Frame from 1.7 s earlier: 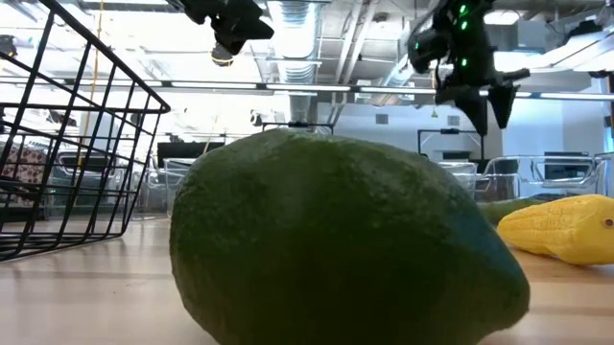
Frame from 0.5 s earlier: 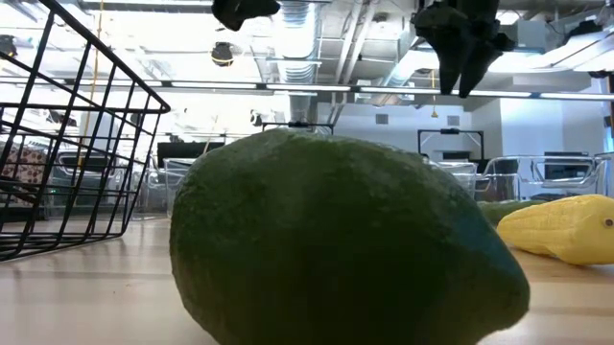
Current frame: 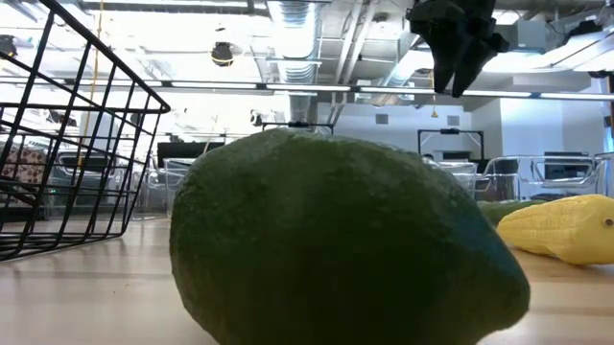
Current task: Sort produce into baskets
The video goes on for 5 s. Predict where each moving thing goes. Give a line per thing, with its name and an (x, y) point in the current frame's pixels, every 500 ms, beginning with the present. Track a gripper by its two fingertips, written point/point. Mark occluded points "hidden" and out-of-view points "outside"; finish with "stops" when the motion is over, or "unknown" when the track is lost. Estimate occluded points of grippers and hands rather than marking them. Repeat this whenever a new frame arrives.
green lime: (343, 245) (343, 245) (343, 245) (343, 245) (343, 245) (343, 245) hidden hidden hidden (78, 11) (48, 37)
robot's left gripper: outside outside outside (405, 114)/(281, 50) (409, 151)/(322, 85) (367, 293)/outside (404, 104)/(381, 77) outside outside (83, 33)/(34, 10) (78, 56)/(32, 38)

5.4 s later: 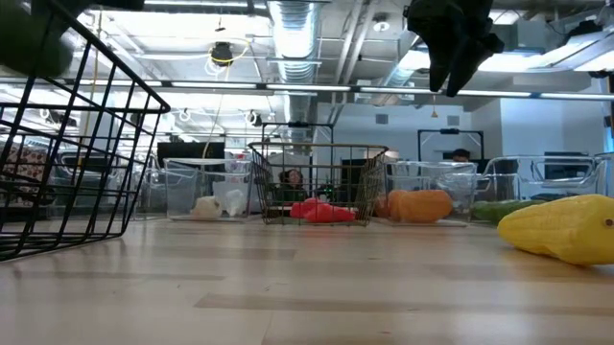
yellow corn cob: (566, 229) (566, 229) (566, 229) (566, 229) (566, 229) (556, 230) (499, 211) hidden hidden hidden hidden
robot's left gripper: (41, 48)/outside (82, 59)/outside (108, 58)/(30, 14) (203, 33)/outside (237, 14)/outside (238, 13)/outside (247, 4)/outside outside outside outside outside
robot's right gripper: (433, 92)/(450, 97) (436, 88)/(454, 95) (467, 57)/(492, 73) (539, 94)/(576, 112) (558, 195)/(609, 199) (570, 257)/outside (531, 236)/(551, 235) (361, 11)/(378, 52) outside outside outside

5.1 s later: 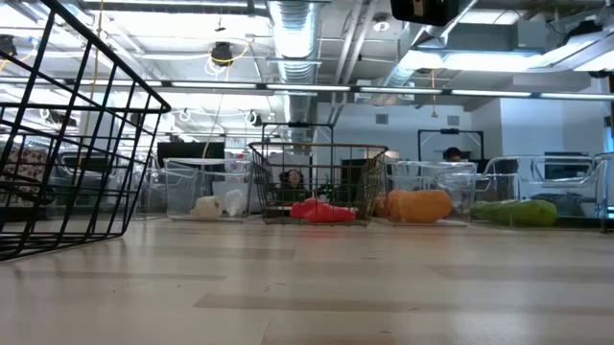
yellow corn cob: hidden hidden (273, 1) (220, 40) (166, 79) (120, 122) (108, 185) (99, 206) stops
robot's left gripper: outside outside outside (211, 55)/(196, 57) (165, 69)/(159, 72) (124, 108)/(118, 112) (131, 119)/(122, 128) stops
robot's right gripper: outside outside outside/(344, 11) outside/(392, 26) outside/(398, 30) outside/(396, 30) outside/(399, 30) (556, 47)/(555, 73) outside outside outside

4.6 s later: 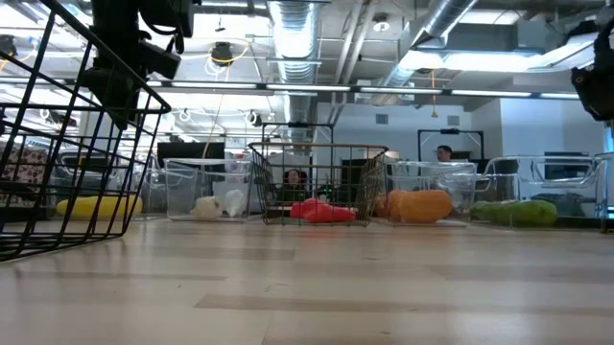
slender yellow vegetable: hidden hidden hidden hidden hidden hidden hidden hidden hidden (528, 182) (402, 128)
robot's left gripper: (132, 120)/(124, 129) (131, 120)/(124, 129) (131, 121)/(124, 129) (130, 121)/(124, 129) (130, 121)/(124, 129) (130, 121)/(124, 129) (137, 122)/(131, 130) (138, 122)/(132, 130) (138, 122)/(132, 130) (149, 126)/(142, 131) (190, 115)/(182, 105)
robot's right gripper: outside outside outside outside outside outside outside outside outside outside (347, 111)/(350, 120)

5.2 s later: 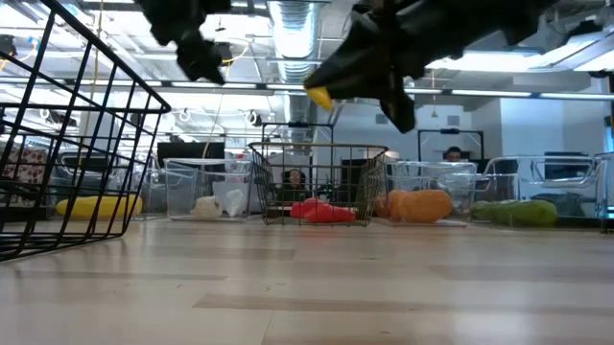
slender yellow vegetable: (318, 92) (296, 34) (286, 5) (285, 1) (285, 1) (285, 1) (285, 1) (285, 1) (285, 2) (248, 25) (187, 62)
robot's left gripper: (220, 86)/(210, 66) (265, 24)/outside outside outside outside outside outside outside outside outside (199, 45)/(199, 45)
robot's right gripper: (311, 86)/(314, 94) (287, 27)/(289, 35) outside outside outside outside outside outside outside outside/(287, 6) (282, 19)/(289, 43)

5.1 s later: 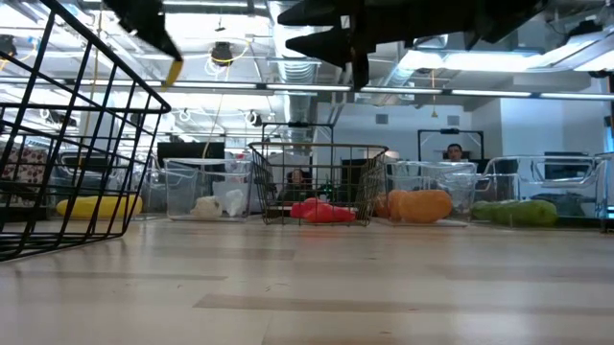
robot's left gripper: (183, 58)/(184, 58) (160, 107)/(161, 109) (160, 102)/(163, 106) (155, 49)/(155, 49) (172, 42)/(172, 42) (180, 52)/(180, 52) (179, 61)/(179, 61) (177, 75)/(177, 75) (177, 77)/(177, 77) (165, 45)/(165, 45) (163, 57)/(163, 57)
robot's right gripper: (282, 19)/(289, 43) (282, 18)/(289, 44) (285, 13)/(292, 38) outside (428, 19)/(428, 19) (449, 87)/(449, 87) (458, 113)/(458, 114) (459, 123)/(459, 124) (461, 130)/(461, 131) (465, 98)/(464, 99) (476, 92)/(475, 94)

